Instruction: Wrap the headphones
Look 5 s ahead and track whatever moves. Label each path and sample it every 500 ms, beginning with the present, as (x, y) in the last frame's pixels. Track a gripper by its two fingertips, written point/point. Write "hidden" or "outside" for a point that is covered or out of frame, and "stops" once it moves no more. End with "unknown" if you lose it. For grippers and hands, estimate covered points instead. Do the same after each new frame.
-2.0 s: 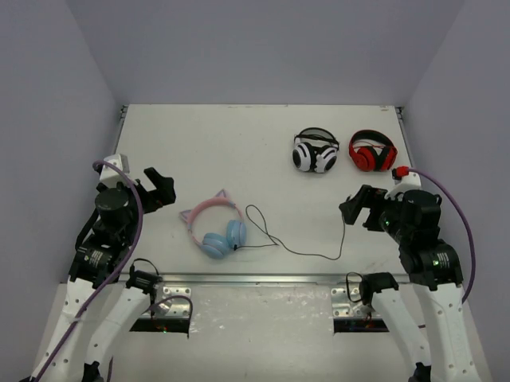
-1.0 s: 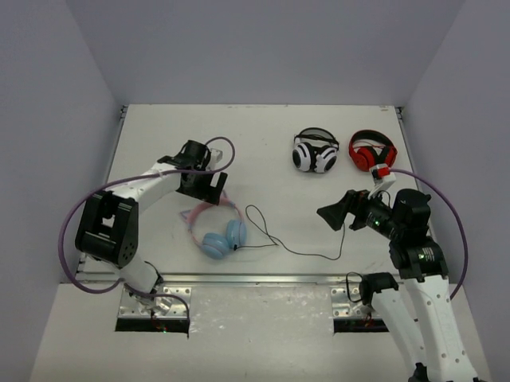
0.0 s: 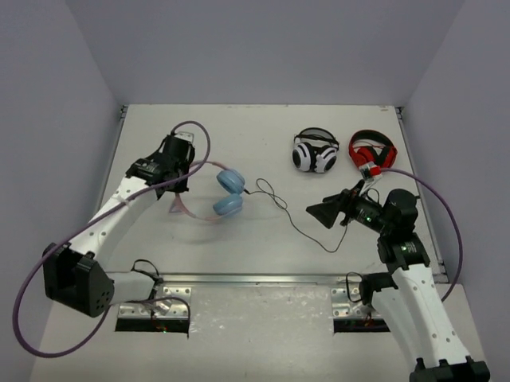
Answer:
pink and blue cat-ear headphones: (211, 191) (213, 167) (205, 153) (212, 160) (215, 160) (214, 156) (205, 155) (226, 192) (267, 236) (265, 231) (264, 226)
black headphone cable: (296, 216) (293, 205) (292, 196) (285, 203) (286, 202) (289, 199) (295, 195) (308, 199) (303, 221) (298, 221) (292, 220)
robot's left gripper: (176, 185)/(178, 185) (171, 164)/(173, 164) (169, 157)/(170, 156) (173, 161)/(174, 161) (177, 161)/(178, 161) (182, 161)/(183, 161) (154, 152)/(155, 152) (195, 184)/(197, 184) (248, 220)/(249, 220) (246, 212)/(247, 213) (237, 198)/(238, 199)
robot's right gripper: (308, 207)/(322, 199) (277, 197)/(291, 183) (266, 199)/(275, 190) (297, 173)/(319, 168) (276, 216)/(285, 193) (257, 196)/(261, 188) (282, 189)/(282, 189) (292, 162)/(292, 162) (277, 183)/(277, 183) (273, 190)/(273, 190) (254, 188)/(254, 188)

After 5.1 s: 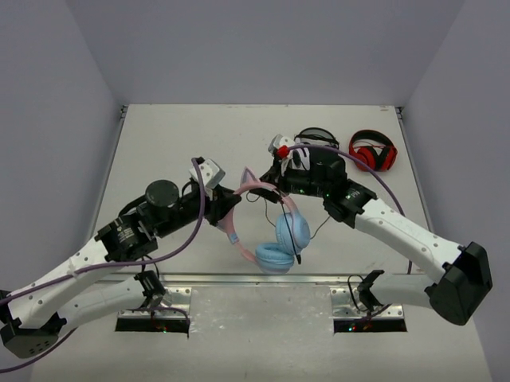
pink and blue cat-ear headphones: (267, 225) (257, 194) (233, 139) (213, 87) (223, 108) (239, 173) (253, 208) (257, 217) (249, 206) (235, 168) (226, 116)
black headphone cable: (288, 219) (275, 194) (251, 161) (234, 136) (239, 149) (256, 189) (262, 197) (266, 197) (260, 189) (244, 161) (231, 124)
robot's left gripper: (239, 196)/(240, 197) (218, 163)/(220, 164) (184, 132)/(185, 132) (164, 99)/(166, 97) (176, 121)/(178, 120) (200, 169)/(201, 169) (219, 193)/(220, 194) (227, 204)/(228, 205) (212, 188)/(213, 189) (184, 150)/(186, 150) (173, 121)/(175, 120)
robot's right gripper: (250, 189)/(252, 186) (233, 189)/(235, 183) (229, 195)/(229, 195) (235, 220)/(235, 220) (246, 219)/(246, 219) (262, 177)/(262, 177) (267, 150)/(267, 150) (275, 136)/(275, 136) (274, 137)/(274, 137) (257, 180)/(257, 179) (240, 206)/(240, 206)

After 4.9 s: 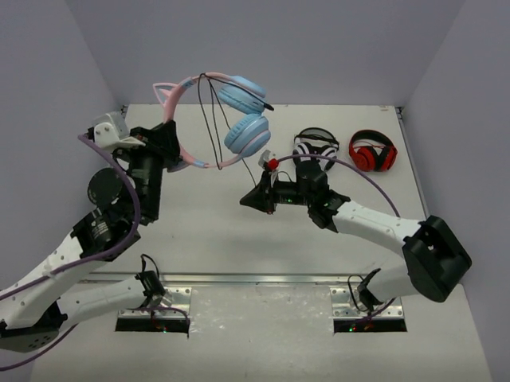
pink and blue cat-ear headphones: (222, 119) (243, 101) (239, 127) (245, 194) (256, 216) (257, 207) (263, 202) (252, 189) (245, 189) (251, 184) (257, 169)
black headphone cable: (228, 124) (245, 121) (239, 139) (247, 196) (255, 210) (257, 203) (266, 197) (254, 184) (251, 184) (255, 180) (260, 164)
robot's left gripper: (172, 123)/(173, 122) (190, 104)/(192, 104) (192, 126)/(193, 126) (214, 181)/(216, 181) (225, 198)/(227, 199) (225, 188)/(226, 189) (235, 176)/(237, 177) (233, 161)/(234, 162) (234, 161)/(235, 162) (250, 156)/(250, 157) (258, 146)/(258, 147)
robot's right gripper: (240, 201)/(240, 201) (231, 216)/(231, 216) (235, 207)/(235, 207) (250, 202)/(250, 202) (267, 176)/(268, 174) (275, 171)/(276, 166) (285, 173)/(293, 161) (308, 155)/(329, 151) (314, 152)/(338, 153) (312, 203)/(331, 199) (307, 223)/(323, 218)

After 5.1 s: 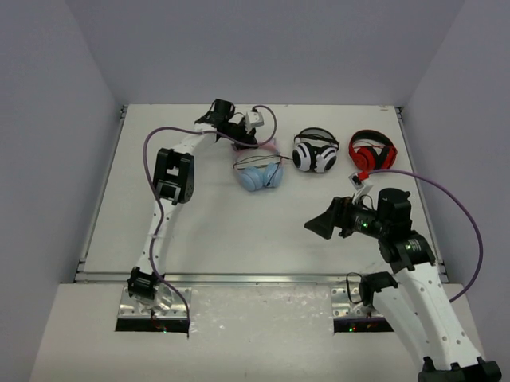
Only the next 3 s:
pink and blue cat-ear headphones: (258, 167) (259, 152) (256, 149) stops
black headphone cable: (261, 162) (261, 146) stops
robot's left gripper: (258, 144)/(258, 145) (258, 125)/(258, 126) (252, 112)/(255, 131) (233, 73)/(249, 96) (140, 146)/(169, 132) (116, 192)/(146, 178) (118, 194)/(149, 181)
robot's right gripper: (306, 224)/(322, 220) (300, 229)/(315, 226) (298, 231)/(313, 228) (303, 224)/(322, 219) (343, 194)/(373, 196) (346, 206)/(376, 205) (344, 210)/(374, 209)

